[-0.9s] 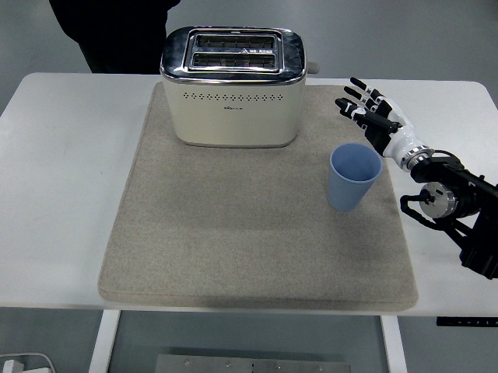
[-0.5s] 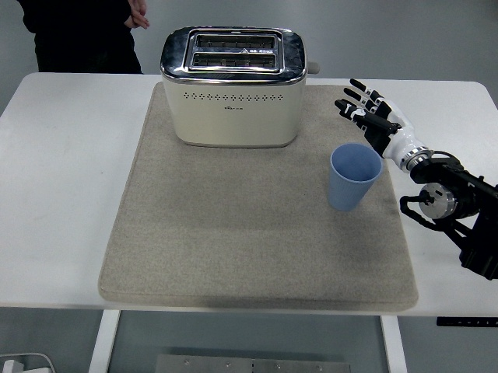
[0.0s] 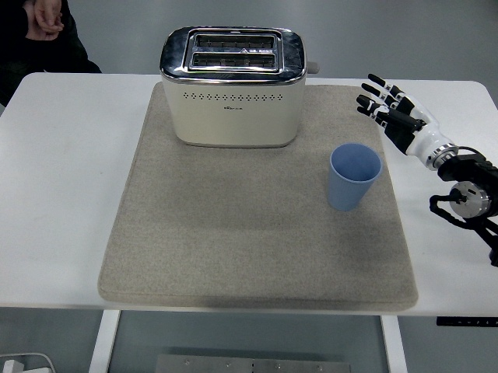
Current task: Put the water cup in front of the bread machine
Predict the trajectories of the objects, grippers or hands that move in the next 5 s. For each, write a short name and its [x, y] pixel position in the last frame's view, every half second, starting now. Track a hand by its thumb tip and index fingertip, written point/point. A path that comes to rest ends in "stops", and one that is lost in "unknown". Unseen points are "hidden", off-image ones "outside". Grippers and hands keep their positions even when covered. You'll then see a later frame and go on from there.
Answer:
blue plastic cup: [353, 176] [353, 176] [353, 176] [353, 176] [353, 176] [353, 176] [352, 177] [350, 176] [334, 165] [293, 154] [259, 153]
black and white robot hand: [358, 99]/[369, 75] [403, 133]/[407, 102] [409, 159]/[407, 122] [410, 175]/[407, 132] [384, 185]/[383, 142] [357, 191]/[369, 154] [345, 190]/[361, 157] [338, 188]/[352, 159] [322, 173]/[334, 147] [280, 163]/[295, 135] [246, 162]/[260, 133]
human hand: [53, 23]/[62, 28] [13, 26]/[21, 30] outside outside outside outside outside outside outside outside outside

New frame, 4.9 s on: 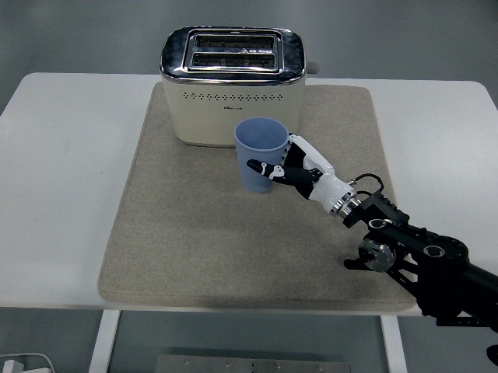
blue plastic cup: [261, 154] [254, 152] [249, 152] [251, 159] [251, 164] [249, 166] [247, 171] [247, 169] [247, 172] [249, 175] [250, 176]
black and white robot hand: [247, 162]/[262, 134] [241, 160]/[255, 131] [235, 160]/[249, 131] [236, 166]/[249, 133] [235, 168]/[242, 124] [235, 172]/[242, 127] [238, 177]/[244, 132] [243, 171]/[249, 126] [249, 175]/[254, 130] [260, 179]/[265, 135] [297, 174]/[302, 132]

